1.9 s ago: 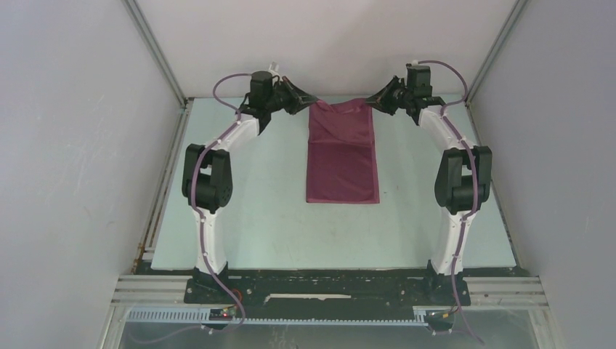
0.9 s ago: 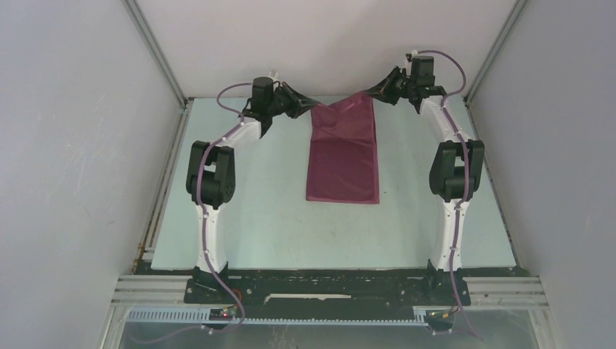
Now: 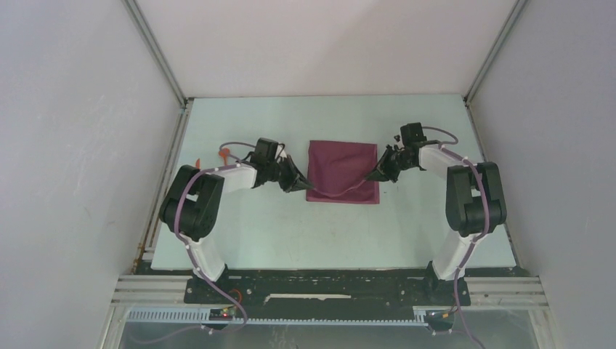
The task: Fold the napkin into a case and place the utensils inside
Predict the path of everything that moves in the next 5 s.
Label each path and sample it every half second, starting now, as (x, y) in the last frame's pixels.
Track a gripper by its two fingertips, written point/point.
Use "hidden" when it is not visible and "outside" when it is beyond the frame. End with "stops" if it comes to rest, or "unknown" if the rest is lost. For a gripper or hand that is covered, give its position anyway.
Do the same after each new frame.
maroon cloth napkin: (343, 173) (343, 176) (342, 180) (342, 182) (340, 185) (338, 189) (340, 192) stops
robot's left gripper: (312, 185)/(312, 185) (311, 196)/(311, 196) (316, 203)/(316, 203) (322, 208)/(322, 208) (319, 215)/(319, 215) (313, 216)/(313, 216) (319, 213)/(319, 213) (323, 228)/(323, 228) (304, 222)/(317, 215) (300, 203)/(311, 195) (296, 189)/(303, 185)
robot's right gripper: (366, 178)/(366, 178) (372, 191)/(372, 191) (377, 195)/(377, 195) (380, 196)/(380, 196) (373, 204)/(373, 204) (374, 203)/(374, 203) (376, 195)/(376, 195) (380, 201)/(380, 201) (383, 191)/(395, 196) (379, 196)/(387, 200) (376, 211)/(384, 215)

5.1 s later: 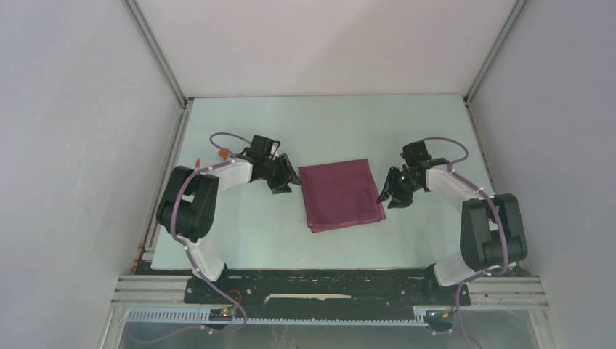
robot's left gripper: (292, 190)/(302, 184) (300, 213)/(312, 208) (306, 225)/(312, 222) (318, 225)/(319, 225) (319, 229)/(320, 228) (313, 227)/(317, 225) (310, 217)/(317, 214) (318, 228)/(322, 225) stops
robot's right gripper: (378, 202)/(387, 206) (357, 169)/(368, 175) (374, 203)/(384, 208) (376, 208)/(383, 212) (380, 207)/(391, 212) (377, 207)/(387, 212) (355, 198)/(373, 208) (349, 191)/(363, 202) (302, 182)/(312, 193) (292, 170)/(300, 182) (286, 158)/(297, 170)

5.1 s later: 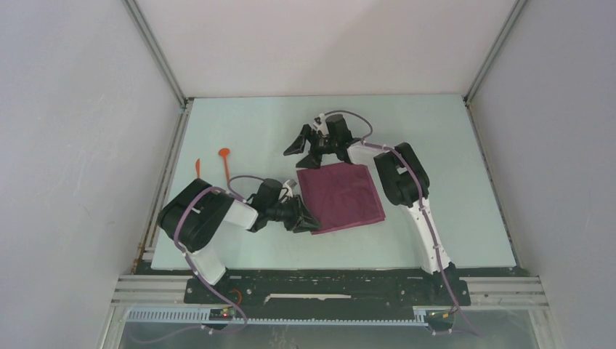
robot's left gripper: (317, 228)/(320, 225) (321, 205)/(330, 198) (320, 224)/(330, 217) (320, 227)/(329, 220) (322, 218)/(332, 211) (318, 210)/(329, 205) (317, 219)/(327, 214) (319, 224)/(329, 219) stops
robot's right gripper: (285, 154)/(296, 165) (324, 137)/(336, 148) (333, 157)/(342, 169) (339, 147)/(346, 161) (358, 144)/(376, 154) (379, 207)/(386, 210) (373, 211)/(382, 217) (373, 211)/(381, 218) (373, 208)/(381, 215) (372, 206)/(379, 212) (369, 204)/(375, 210)

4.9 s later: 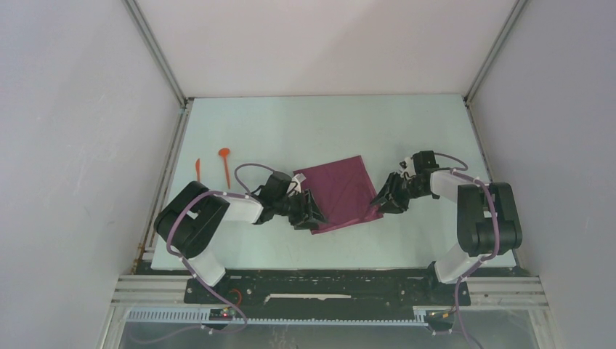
robot's left gripper: (319, 227)/(328, 222) (319, 227)/(328, 221) (318, 219)/(328, 214) (316, 233)/(317, 232) (317, 233)/(318, 233) (313, 231)/(316, 229) (294, 217)/(297, 215) (286, 222)/(289, 220) (287, 222)/(290, 219) (300, 194)/(306, 190) (301, 170)/(309, 165)
robot's right gripper: (370, 205)/(376, 211) (370, 206)/(373, 209) (367, 205)/(367, 205) (341, 197)/(341, 197) (308, 184)/(308, 184) (304, 179)/(304, 179) (303, 177)/(303, 177) (300, 172)/(300, 172) (300, 172)/(301, 173) (304, 154)/(315, 161) (341, 151)/(351, 161)

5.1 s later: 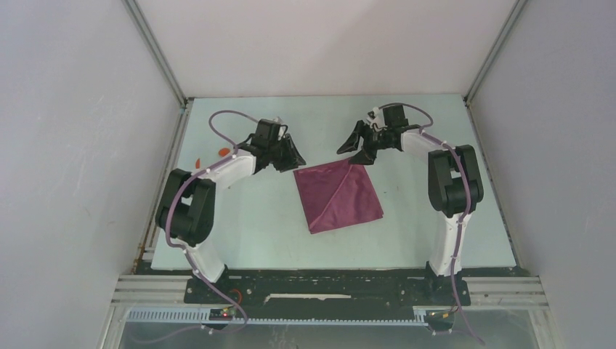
robot's left gripper: (298, 166)/(304, 163) (296, 173)/(300, 171) (298, 172)/(299, 172) (298, 175)/(298, 175) (296, 175)/(296, 175) (295, 174)/(295, 174) (303, 157)/(304, 157) (305, 175)/(305, 175) stops
robot's right gripper: (339, 152)/(348, 162) (339, 153)/(348, 162) (338, 154)/(347, 163) (335, 156)/(344, 164) (334, 153)/(343, 161) (334, 155)/(343, 163) (333, 154)/(342, 163) (332, 153)/(342, 162) (333, 151)/(344, 162) (344, 142)/(354, 154) (306, 179)/(317, 188)

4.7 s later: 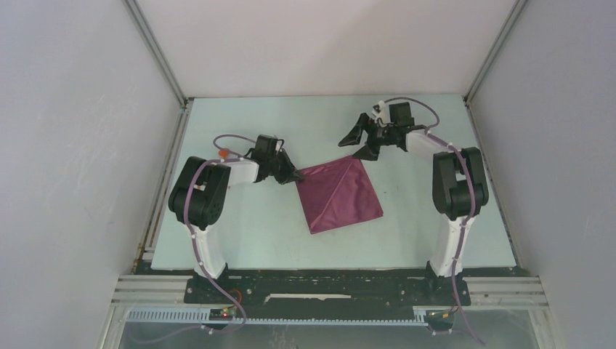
robot's left gripper: (303, 177)/(303, 177) (302, 177)/(302, 177) (302, 177)/(302, 177) (302, 177)/(302, 177) (302, 177)/(302, 177) (302, 177)/(302, 177) (302, 177)/(302, 177) (300, 178)/(301, 178) (270, 153)/(274, 147) (264, 181)/(269, 176) (259, 179)/(265, 174)
robot's right gripper: (339, 146)/(350, 157) (299, 193)/(310, 203) (299, 203)/(309, 213) (298, 216)/(308, 225) (297, 217)/(306, 226) (300, 227)/(310, 235) (305, 231)/(315, 238) (313, 217)/(333, 214) (302, 221)/(318, 213) (308, 224)/(318, 218) (313, 229)/(322, 223)

